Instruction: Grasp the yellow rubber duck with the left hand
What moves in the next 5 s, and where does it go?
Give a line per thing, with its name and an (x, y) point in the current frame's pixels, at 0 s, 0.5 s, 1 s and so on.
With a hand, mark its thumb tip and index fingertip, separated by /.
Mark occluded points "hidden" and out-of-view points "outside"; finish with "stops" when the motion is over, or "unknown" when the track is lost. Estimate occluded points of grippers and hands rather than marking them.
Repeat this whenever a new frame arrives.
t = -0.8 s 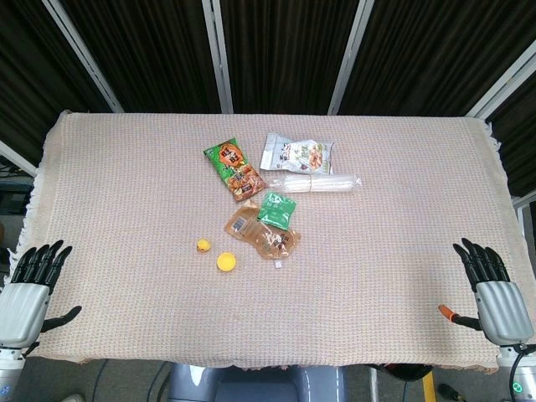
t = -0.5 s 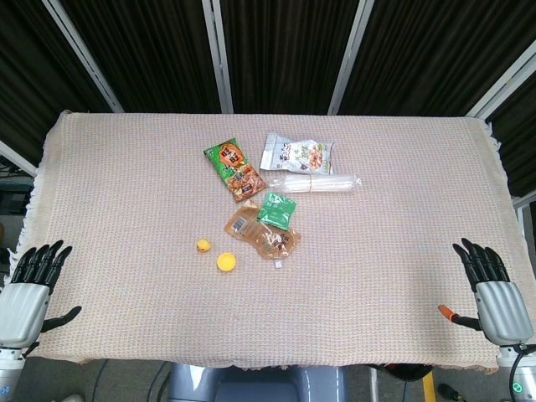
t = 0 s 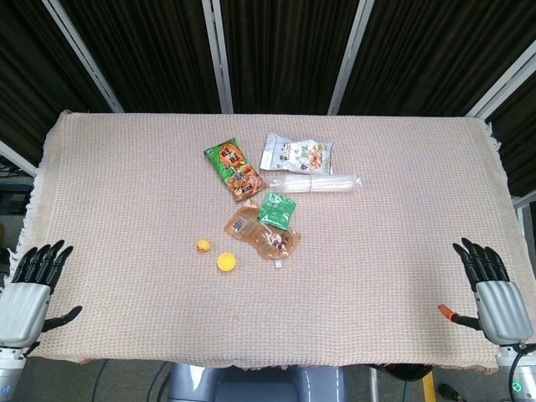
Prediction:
yellow rubber duck: (204, 245) (204, 245) (204, 245) (204, 245) (204, 245) (204, 245) (204, 245) (209, 245) (216, 256) (221, 262) (224, 262)
left robot hand: (80, 308)/(72, 248) (94, 290)/(89, 230) (138, 265)/(142, 216) (174, 254)/(178, 222) (190, 256)/(195, 224) (199, 257)/(205, 225) (200, 252)/(204, 227) (206, 252)/(210, 229) (213, 263)/(218, 241) (217, 270)/(223, 247) (220, 269)/(225, 246)

